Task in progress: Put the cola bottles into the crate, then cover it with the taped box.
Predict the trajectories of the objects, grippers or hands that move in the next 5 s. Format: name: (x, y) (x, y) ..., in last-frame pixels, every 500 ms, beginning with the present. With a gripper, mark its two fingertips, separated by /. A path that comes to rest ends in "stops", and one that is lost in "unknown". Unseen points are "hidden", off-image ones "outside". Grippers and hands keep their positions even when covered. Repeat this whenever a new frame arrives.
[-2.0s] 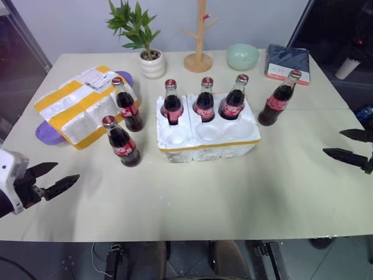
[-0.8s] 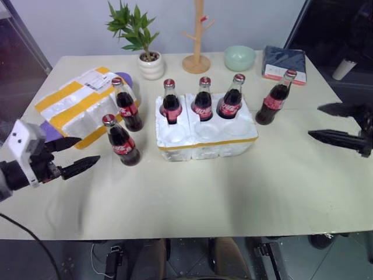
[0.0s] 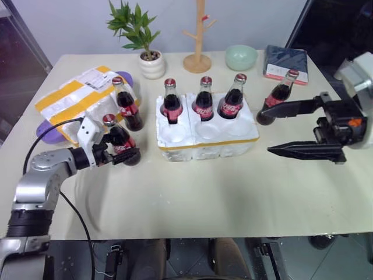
glass cola bottle: (123, 143) (119, 121) (195, 90) (216, 111) (210, 121) stops
glass cola bottle: (128, 107) (128, 107) (128, 107) (128, 107) hidden (128, 107) (128, 107) (128, 107) (129, 78) (175, 105) (176, 118)
left gripper: (124, 134)/(139, 150) (128, 118)/(143, 132) (203, 92)/(217, 106) (221, 115)/(231, 128) (179, 106)/(191, 130) (121, 97)/(139, 115) (118, 98)/(138, 110) (125, 97)/(145, 106) (135, 72)/(153, 82) (182, 100)/(194, 115) (181, 101)/(190, 123)
right gripper: (261, 113)/(267, 149) (258, 120)/(261, 152) (263, 117)/(261, 149) (268, 120)/(261, 150) (265, 117)/(259, 146) (262, 112)/(256, 140) (263, 108)/(257, 137) (264, 106)/(257, 135) (269, 110)/(259, 138) (275, 112)/(262, 139) (286, 109)/(268, 128)

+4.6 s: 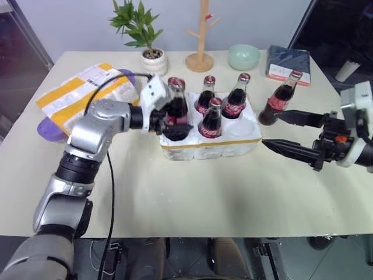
glass cola bottle: (177, 112) (176, 119) (175, 125) stops
glass cola bottle: (278, 100) (278, 100) (278, 100) (277, 100) (278, 91) (280, 68) (244, 103) (243, 109) (243, 115) (243, 116) (242, 118)
left gripper: (183, 112)/(194, 127) (180, 98)/(189, 122) (178, 88)/(185, 120) (178, 94)/(186, 125) (179, 98)/(187, 129) (182, 98)/(191, 129) (181, 96)/(190, 126) (180, 96)/(189, 126) (179, 96)/(188, 126) (132, 103)/(145, 128) (40, 118)/(62, 130)
right gripper: (274, 115)/(261, 141) (289, 108)/(269, 125) (297, 101)/(273, 110) (282, 93)/(261, 100) (279, 86)/(261, 94) (272, 67)/(253, 78) (239, 100)/(224, 113) (240, 103)/(223, 118) (240, 105)/(222, 122) (257, 98)/(239, 116) (287, 86)/(271, 104)

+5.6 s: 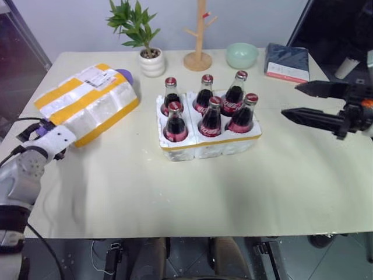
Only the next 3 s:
foam box with yellow tape: (86, 106) (83, 98) (97, 59) (156, 62) (210, 81) (212, 95) (212, 102)
left gripper: (38, 123)/(64, 143) (43, 116)/(58, 129) (48, 76)/(59, 88) (96, 71)/(103, 85) (143, 78)/(145, 96) (139, 82)/(143, 113) (118, 112)/(122, 141)
right gripper: (294, 87)/(281, 112) (295, 101)/(284, 128) (302, 103)/(290, 132) (299, 103)/(286, 129) (294, 102)/(281, 127) (294, 99)/(280, 123) (295, 102)/(282, 125)

